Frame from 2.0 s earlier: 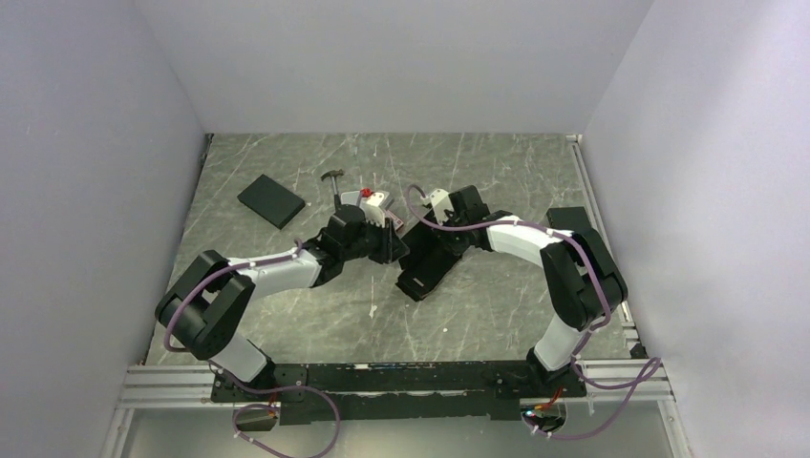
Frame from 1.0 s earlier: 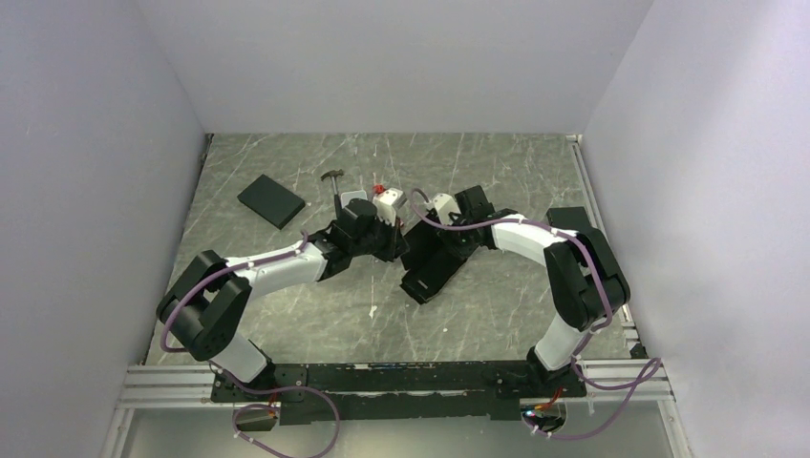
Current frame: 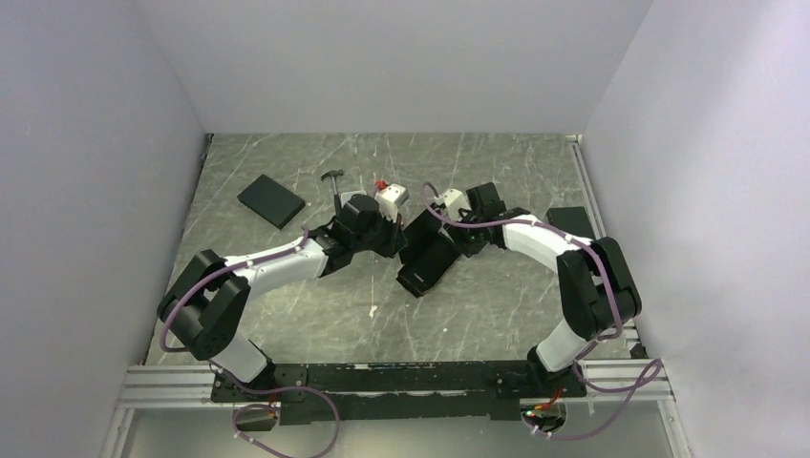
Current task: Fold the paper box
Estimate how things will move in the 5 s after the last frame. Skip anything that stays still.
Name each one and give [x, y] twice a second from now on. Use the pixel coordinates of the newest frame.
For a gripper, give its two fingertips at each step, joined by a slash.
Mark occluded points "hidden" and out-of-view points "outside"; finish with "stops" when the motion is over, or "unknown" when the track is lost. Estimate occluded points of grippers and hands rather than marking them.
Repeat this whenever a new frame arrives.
robot's left gripper: [406, 242]/[406, 242] [407, 244]/[407, 244] [407, 244]/[407, 244] [398, 237]/[412, 242] [357, 250]/[375, 250] [385, 251]/[387, 250] [398, 256]/[399, 256] [403, 259]/[404, 259] [397, 260]/[398, 260] [392, 255]/[392, 255] [400, 261]/[400, 261]

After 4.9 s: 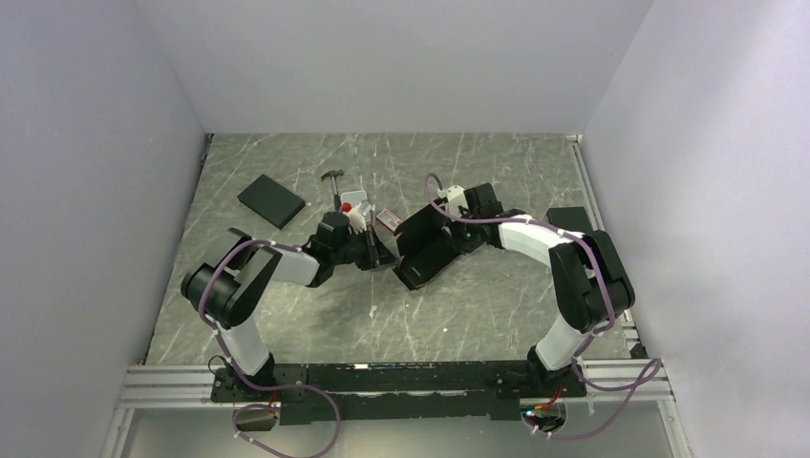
robot's left gripper: [399, 260]/[399, 260] [405, 262]/[405, 262] [403, 254]/[403, 254] [406, 250]/[406, 250] [408, 249]/[408, 249] [396, 254]/[398, 253] [405, 285]/[405, 285] [408, 279]/[408, 279] [408, 271]/[408, 271] [416, 269]/[416, 269] [396, 263]/[405, 259]

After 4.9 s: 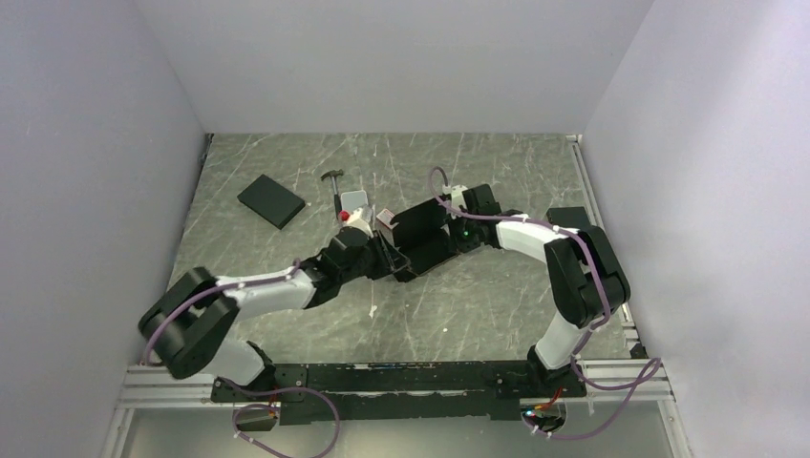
robot's left gripper: [402, 262]/[408, 260] [368, 281]/[382, 273] [385, 271]/[392, 266] [394, 266]/[394, 266] [401, 261]/[401, 261] [409, 256]/[410, 255] [414, 257]/[418, 254] [410, 259]/[413, 257] [409, 257]/[409, 257] [405, 264]/[406, 264] [403, 265]/[408, 262]

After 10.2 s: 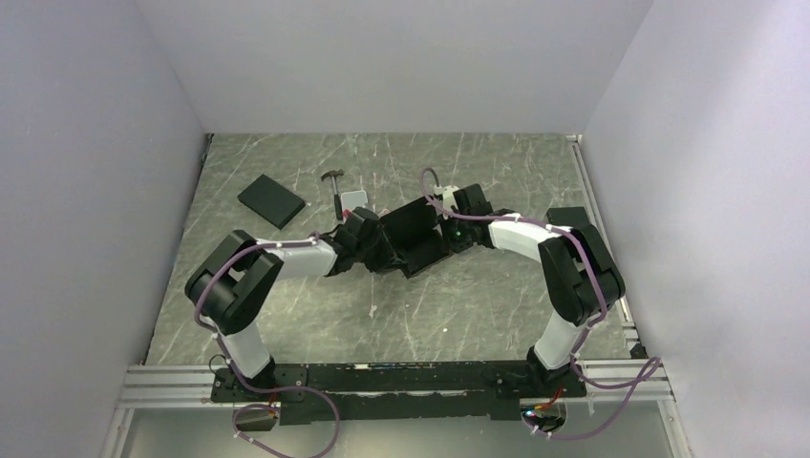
black paper box: [413, 237] [416, 235] [418, 235] [415, 236] [406, 236] [401, 237] [401, 236] [404, 236] [409, 236] [421, 234] [429, 233]
robot's left gripper: [400, 264]/[405, 260] [400, 267]/[410, 263] [403, 266]/[405, 266] [402, 266]/[402, 266] [393, 267]/[393, 267] [382, 270]/[391, 265] [379, 269]/[394, 262] [378, 266]/[402, 257] [353, 249]/[383, 243] [341, 246]/[368, 240] [357, 227]/[382, 221]
robot's right gripper: [444, 248]/[444, 248] [445, 248]/[446, 248] [446, 249]/[446, 249] [446, 251]/[446, 251] [436, 250]/[436, 250] [428, 244]/[429, 244] [427, 243]/[427, 242] [431, 242]/[432, 242] [435, 246]/[435, 246] [454, 247]/[459, 245] [465, 231]/[480, 222]

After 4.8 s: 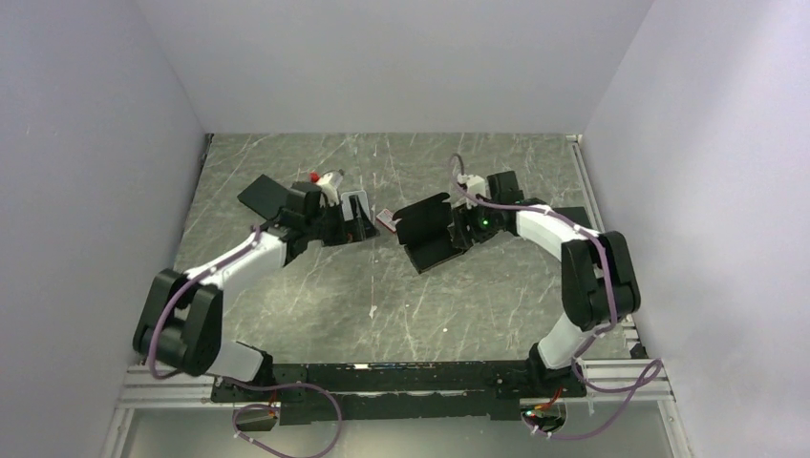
robot's left gripper: [351, 237]/[377, 232] [360, 232]/[383, 224] [377, 264]/[394, 257] [389, 271]/[401, 265] [396, 268]/[408, 263] stops
robot's right gripper: [454, 243]/[468, 236] [463, 236]/[474, 232] [465, 235]/[474, 236] [459, 237]/[465, 238] [453, 242]/[457, 242] [448, 241]/[448, 241] [446, 236]/[447, 236] [445, 231]/[445, 231] [440, 230]/[443, 228] [442, 234]/[447, 230] [441, 235]/[450, 229]

